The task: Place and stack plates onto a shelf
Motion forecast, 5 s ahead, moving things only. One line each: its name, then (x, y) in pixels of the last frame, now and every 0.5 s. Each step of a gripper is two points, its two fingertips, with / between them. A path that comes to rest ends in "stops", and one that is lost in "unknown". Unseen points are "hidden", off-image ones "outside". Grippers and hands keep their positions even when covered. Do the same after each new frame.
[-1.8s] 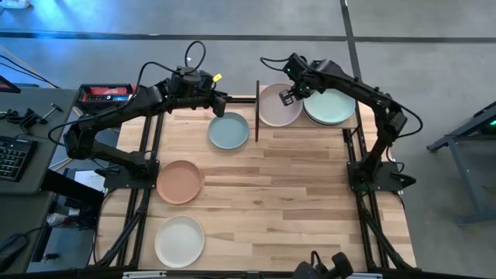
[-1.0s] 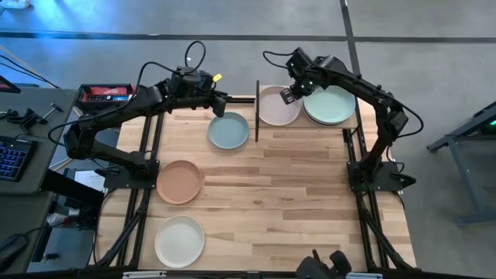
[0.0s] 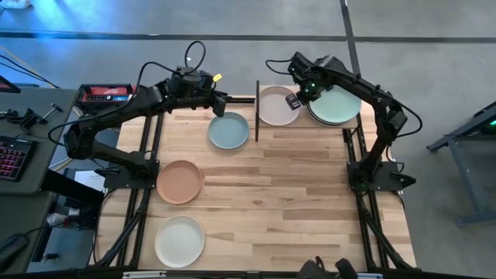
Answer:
robot's left gripper: (227, 95)/(231, 97) (227, 95)/(231, 97) (227, 95)/(231, 97) (227, 95)/(231, 97) (227, 95)/(231, 98) (214, 118)/(218, 121) (204, 152)/(209, 155) (195, 169)/(200, 172) (194, 179)/(199, 181) (196, 186)/(201, 187) (197, 188)/(202, 189)
robot's right gripper: (302, 103)/(305, 102) (290, 112)/(292, 111) (292, 114)/(294, 113) (296, 111)/(298, 110) (297, 110)/(300, 108) (286, 112)/(289, 110) (278, 132)/(280, 130) (276, 143)/(278, 141) (275, 147)/(278, 145) stops

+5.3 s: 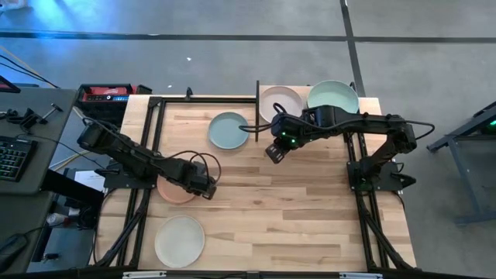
terracotta pink plate: (179, 182) (189, 177) (207, 165) (224, 145) (232, 130) (237, 124) (240, 122) (241, 124) (246, 119) (258, 107) (269, 100)
robot's left gripper: (199, 190)/(200, 191) (202, 194)/(202, 194) (204, 188)/(204, 188) (213, 167)/(213, 167) (218, 149)/(218, 149) (225, 142)/(225, 142) (226, 141)/(226, 142) (228, 139)/(226, 144) (227, 143)/(226, 150) (226, 138)/(226, 145) (224, 131)/(225, 138)
robot's right gripper: (275, 147)/(277, 144) (274, 147)/(277, 146) (266, 140)/(268, 138) (256, 124)/(261, 121) (254, 119)/(259, 116) (256, 114)/(260, 112) (260, 114)/(260, 114) (261, 115)/(261, 115) (266, 107)/(266, 107) (273, 97)/(273, 97) (295, 90)/(295, 90)

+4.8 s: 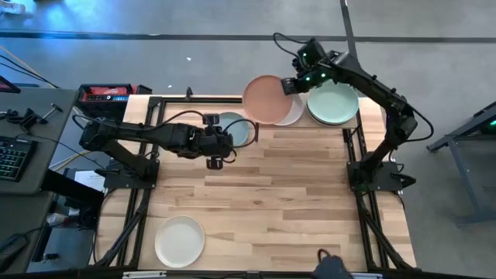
terracotta pink plate: (267, 99) (272, 100) (277, 102) (282, 103) stops
robot's left gripper: (225, 133)/(225, 140) (224, 127)/(225, 134) (223, 124)/(224, 131) (223, 124)/(225, 131) (223, 124)/(225, 131) (223, 124)/(225, 131) (223, 125)/(225, 131) (223, 125)/(225, 131) (223, 125)/(225, 131) (208, 130)/(211, 136) (201, 135)/(206, 139)
robot's right gripper: (286, 91)/(286, 91) (299, 90)/(299, 90) (300, 92)/(300, 92) (299, 95)/(299, 95) (299, 94)/(302, 93) (289, 109)/(292, 108) (272, 131)/(274, 129) (272, 129)/(274, 127) (274, 127)/(277, 126) (270, 132)/(272, 130) (265, 138)/(267, 135)

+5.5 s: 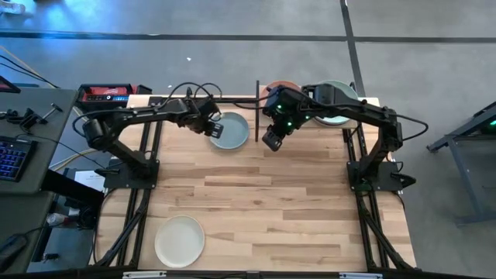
blue-grey plate: (229, 130) (229, 130) (229, 130) (228, 137) (222, 142) (220, 149) (228, 157) (231, 155) (234, 153) (237, 153) (241, 152)
robot's left gripper: (205, 129)/(211, 131) (208, 132)/(213, 133) (208, 134)/(213, 135) (211, 134)/(211, 134) (204, 132)/(204, 132) (202, 139)/(202, 139) (211, 142)/(211, 142) (212, 141)/(212, 141) (215, 139)/(215, 139) (220, 137)/(220, 137) (223, 136)/(223, 136)
robot's right gripper: (266, 137)/(268, 134) (269, 130)/(271, 127) (271, 130)/(273, 128) (272, 131)/(274, 128) (272, 132)/(274, 129) (261, 137)/(264, 131) (256, 144)/(261, 139) (256, 146)/(261, 141) (255, 146)/(260, 141) (256, 144)/(260, 140) (263, 141)/(263, 141)

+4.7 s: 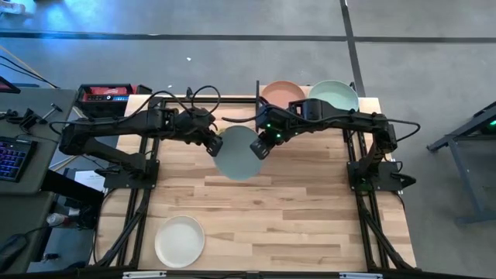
blue-grey plate: (238, 153) (242, 153) (247, 155) (257, 149) (270, 128) (276, 115) (280, 105) (284, 96) (283, 98) stops
robot's left gripper: (220, 137)/(220, 137) (223, 136)/(224, 137) (225, 136)/(228, 140) (226, 133)/(229, 136) (226, 133)/(229, 136) (225, 128)/(229, 131) (222, 118)/(226, 121) stops
robot's right gripper: (259, 143)/(261, 141) (264, 140)/(264, 140) (267, 141)/(267, 141) (275, 136)/(276, 136) (284, 113)/(284, 113) (296, 81)/(296, 81) (302, 80)/(302, 80) (300, 84)/(300, 84) stops

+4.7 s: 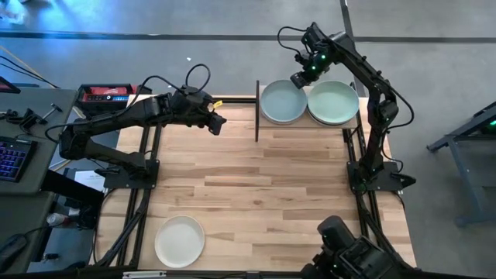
robot's left gripper: (222, 118)/(226, 120) (222, 119)/(226, 121) (222, 119)/(226, 121) (222, 119)/(226, 121) (214, 129)/(218, 132) (207, 156)/(210, 161) (197, 181)/(199, 187) (188, 192)/(189, 198) (181, 200)/(181, 206) (180, 207)/(180, 213) (179, 210)/(179, 216)
robot's right gripper: (298, 87)/(300, 86) (293, 95)/(294, 94) (292, 96)/(294, 95) (292, 99)/(293, 97) (287, 98)/(288, 97) (275, 116)/(276, 114) (273, 120)/(274, 119) (273, 118)/(275, 116) (266, 147)/(268, 145) (266, 159)/(267, 157) (266, 158)/(267, 157)

